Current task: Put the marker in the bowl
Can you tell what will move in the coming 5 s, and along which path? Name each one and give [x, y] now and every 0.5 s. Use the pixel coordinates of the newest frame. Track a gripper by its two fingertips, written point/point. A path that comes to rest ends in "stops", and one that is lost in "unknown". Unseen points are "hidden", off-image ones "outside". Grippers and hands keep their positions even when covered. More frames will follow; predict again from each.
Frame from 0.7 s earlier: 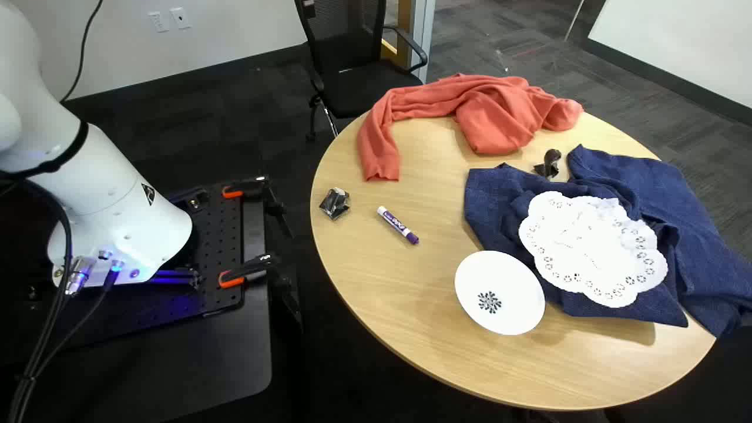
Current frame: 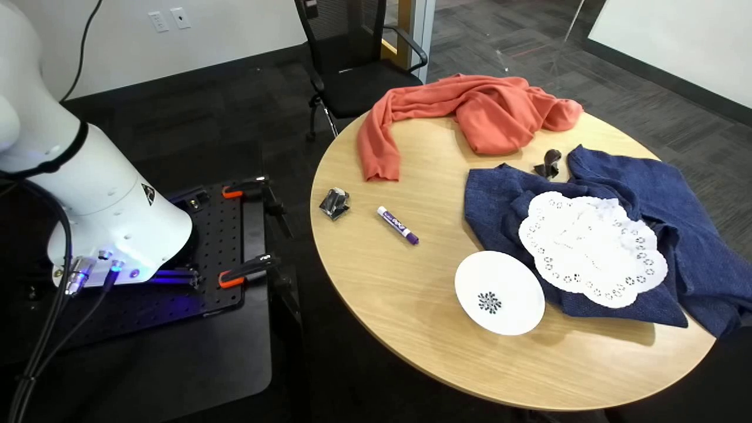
gripper: [314, 15]/outside [355, 15]/outside [375, 80]/[386, 44] [362, 136]/[387, 104] [357, 164]/[385, 138] [357, 167]/[386, 141] [367, 196]/[398, 171] [379, 213]/[408, 189] [382, 224]/[410, 201] [385, 232]/[412, 210] [388, 239]/[409, 221]

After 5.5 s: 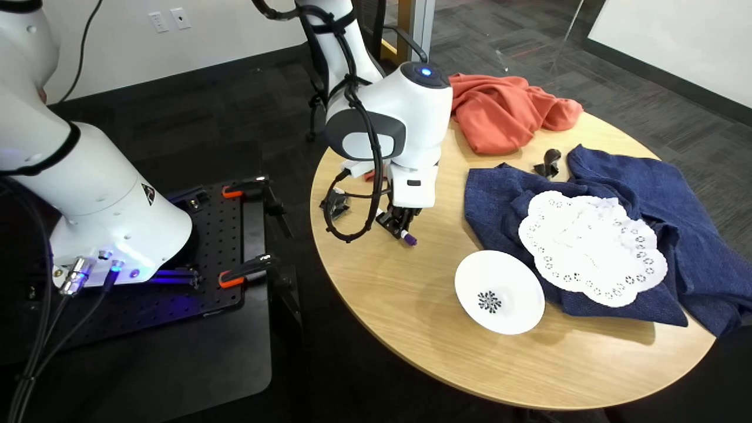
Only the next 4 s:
purple and white marker: [396, 227] [418, 224] [457, 228] [488, 244] [495, 257] [503, 270] [511, 280] [507, 301] [508, 306]
gripper: [397, 236]/[403, 231] [419, 231]/[425, 226] [455, 237]/[463, 231] [495, 252]/[506, 246] [502, 264]/[513, 259] [500, 281]/[510, 277] [512, 289]/[522, 284] [508, 292]/[526, 285] [500, 284]/[544, 264]

